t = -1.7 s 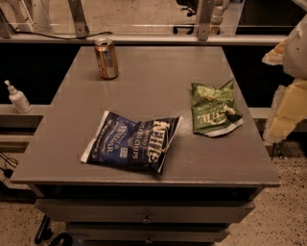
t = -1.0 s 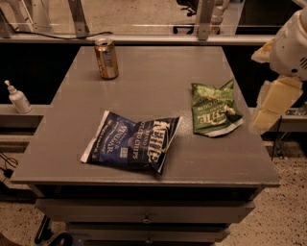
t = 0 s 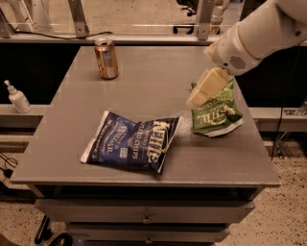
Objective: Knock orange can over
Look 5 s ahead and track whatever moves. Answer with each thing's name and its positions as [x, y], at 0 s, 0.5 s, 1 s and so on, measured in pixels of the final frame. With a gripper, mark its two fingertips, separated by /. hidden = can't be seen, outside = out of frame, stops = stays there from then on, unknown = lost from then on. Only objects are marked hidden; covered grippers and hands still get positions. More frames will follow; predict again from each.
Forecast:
orange can: [106, 59] [106, 59] [106, 59] [106, 59] [106, 59] [106, 59] [106, 59] [107, 58] [107, 57] [108, 52] [110, 44]
robot gripper: [190, 105]/[204, 52] [174, 98]/[192, 45] [159, 96]/[180, 45] [140, 92]/[166, 48] [122, 86]/[151, 47] [105, 79]/[136, 43] [95, 72]/[123, 43] [92, 66]/[112, 45] [95, 61]/[106, 49] [96, 56]/[107, 44] [98, 50]/[108, 37]

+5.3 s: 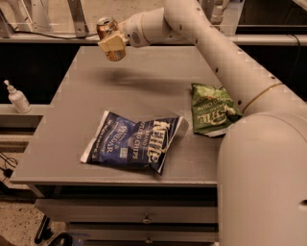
orange can: [111, 39] [118, 45] [125, 57] [130, 68] [135, 75] [132, 80] [130, 86] [128, 91] [125, 93] [126, 97] [129, 99]
robot gripper: [100, 46]/[108, 33] [109, 56]/[113, 41] [119, 70]/[120, 53] [128, 83]/[125, 64] [135, 91]/[130, 71] [135, 96]/[125, 75] [135, 101]/[122, 80] [134, 106]/[120, 85] [130, 109]/[117, 88] [137, 113]/[108, 82] [148, 113]/[106, 73]

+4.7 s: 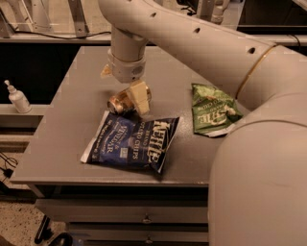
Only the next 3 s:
robot gripper: [145, 115]/[102, 76] [150, 112]/[108, 72] [160, 103]/[124, 58] [171, 92]/[146, 41] [177, 84]/[167, 28] [174, 80]/[181, 27] [170, 73]/[189, 25]

